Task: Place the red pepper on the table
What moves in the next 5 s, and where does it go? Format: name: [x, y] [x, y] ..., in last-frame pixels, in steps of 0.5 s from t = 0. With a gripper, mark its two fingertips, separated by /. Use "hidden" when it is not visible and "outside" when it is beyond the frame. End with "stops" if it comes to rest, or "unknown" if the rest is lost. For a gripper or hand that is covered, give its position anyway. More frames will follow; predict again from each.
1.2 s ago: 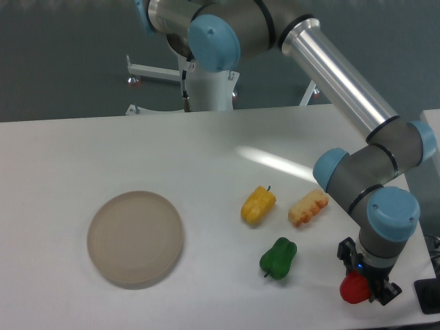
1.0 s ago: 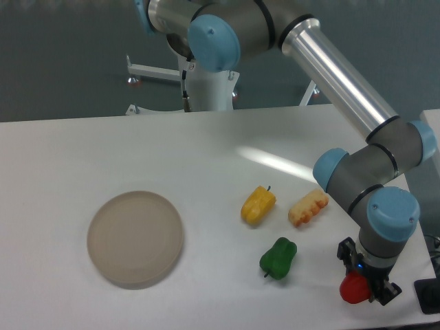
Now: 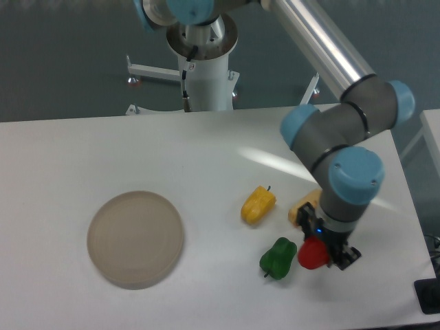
red pepper: [314, 252] [258, 235] [236, 230] [225, 228] [222, 228] [219, 229] [217, 232] stops
gripper: [333, 262]/[318, 247] [269, 240]/[254, 227] [242, 235]/[227, 223] [236, 233]/[222, 222] [232, 232]/[218, 221] [230, 233]/[216, 222] [228, 235]/[213, 224] [226, 237]/[210, 225] [231, 241]/[203, 221] [233, 241]/[204, 219] [247, 236]/[216, 215]

